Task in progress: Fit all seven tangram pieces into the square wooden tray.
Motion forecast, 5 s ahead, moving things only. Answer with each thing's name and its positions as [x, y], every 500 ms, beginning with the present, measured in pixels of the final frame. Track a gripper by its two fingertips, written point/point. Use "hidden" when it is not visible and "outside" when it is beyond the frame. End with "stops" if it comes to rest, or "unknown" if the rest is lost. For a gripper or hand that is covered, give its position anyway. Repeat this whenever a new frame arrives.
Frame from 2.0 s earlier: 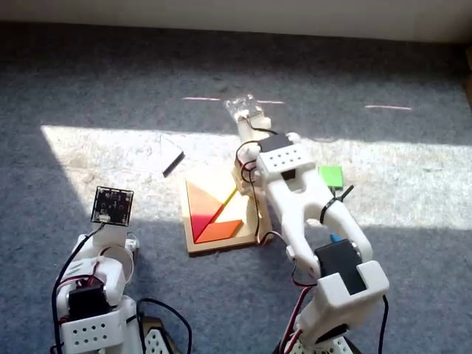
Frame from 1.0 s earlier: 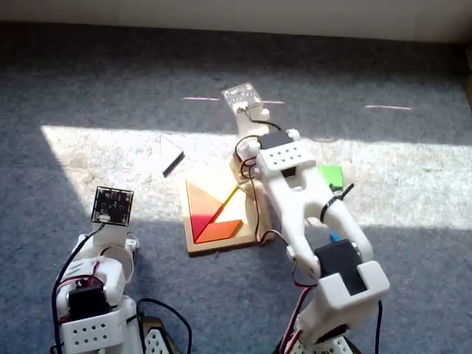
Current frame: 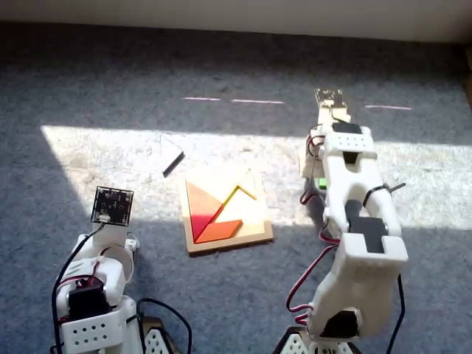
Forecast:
green square piece: [330, 177] [330, 177] [327, 178] hidden hidden hidden hidden hidden hidden [243, 201] [243, 200]
right gripper: [308, 176]/[342, 176] [310, 178]/[343, 177] [314, 178]/[339, 177] [286, 190]/[309, 183] [258, 201]/[279, 189] [235, 209]/[255, 194] stops

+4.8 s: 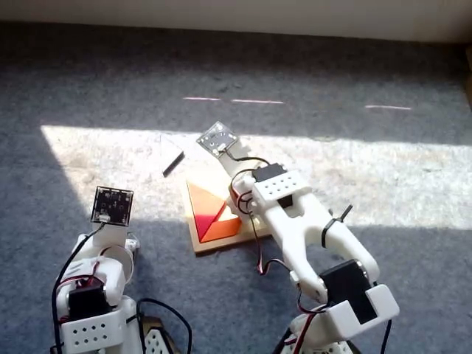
right gripper: [235, 208]/[255, 192] [237, 206]/[254, 193] [238, 205]/[253, 193] [240, 203]/[252, 194] [270, 218]/[288, 209] [300, 234]/[323, 225] [330, 249]/[358, 240] [336, 251]/[359, 241] [337, 251]/[356, 242] [310, 243]/[327, 236] [265, 229]/[282, 223]

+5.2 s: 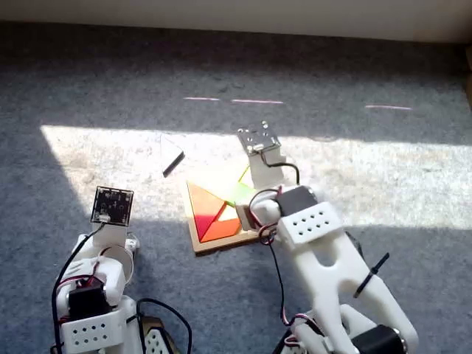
left gripper: [120, 261]/[126, 262] [120, 261]/[126, 262] [120, 261]/[126, 262] [120, 261]/[126, 262] [120, 261]/[126, 262] [120, 261]/[126, 262] [119, 252]/[126, 253] [116, 229]/[125, 230] [121, 206]/[151, 210] [141, 165]/[177, 169] [151, 154]/[186, 158]
right gripper: [246, 223]/[263, 218] [229, 216]/[245, 212] [224, 208]/[239, 212] [221, 204]/[234, 213] [222, 207]/[237, 218] [226, 203]/[247, 216] [248, 195]/[275, 208] [279, 184]/[308, 196] [289, 185]/[318, 196] stops

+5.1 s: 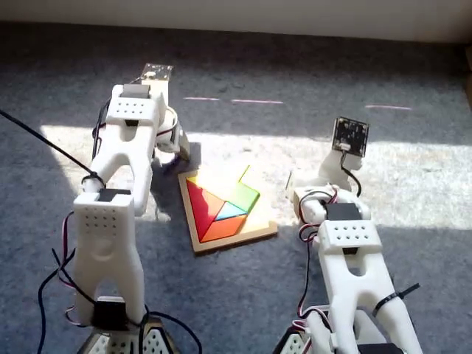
purple triangle piece: [170, 155] [170, 155] [170, 155] [178, 161] [186, 166] [206, 183] [239, 211] [243, 213] stops
left gripper: [153, 154]/[187, 157] [156, 152]/[189, 154] [162, 151]/[187, 154] [170, 157]/[195, 161] [179, 162]/[204, 168] [200, 178]/[224, 187] [232, 203]/[256, 217] [236, 202]/[263, 216] [230, 192]/[253, 204] [223, 197]/[230, 201] [238, 207]/[244, 211]
right gripper: [288, 184]/[318, 195] [288, 184]/[318, 195] [288, 184]/[318, 195] [298, 184]/[327, 195] [308, 183]/[337, 196] [320, 182]/[348, 195] [330, 179]/[358, 194] stops

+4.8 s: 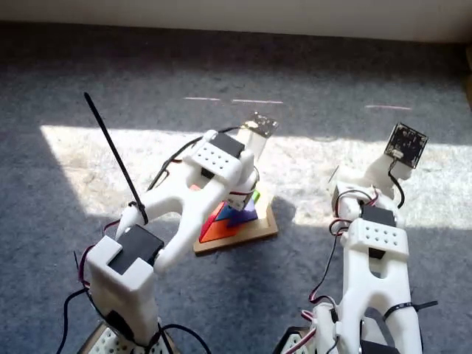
purple triangle piece: [243, 212] [251, 216] [254, 218] stops
left gripper: [235, 204]/[240, 208] [242, 212]/[248, 215] [229, 210]/[236, 214] [201, 197]/[209, 200] [172, 174]/[181, 176] [142, 152]/[152, 152] [133, 171]/[144, 170] [130, 199]/[140, 199] [128, 227]/[137, 228] [129, 251]/[138, 253] [130, 265]/[138, 268]
right gripper: [330, 179]/[358, 194] [330, 179]/[358, 194] [330, 179]/[358, 194] [332, 175]/[357, 188] [338, 166]/[353, 173] [343, 156]/[349, 158] [335, 177]/[339, 177] [324, 206]/[329, 206] [315, 238]/[320, 238] [313, 253]/[319, 254] [313, 262]/[318, 264]

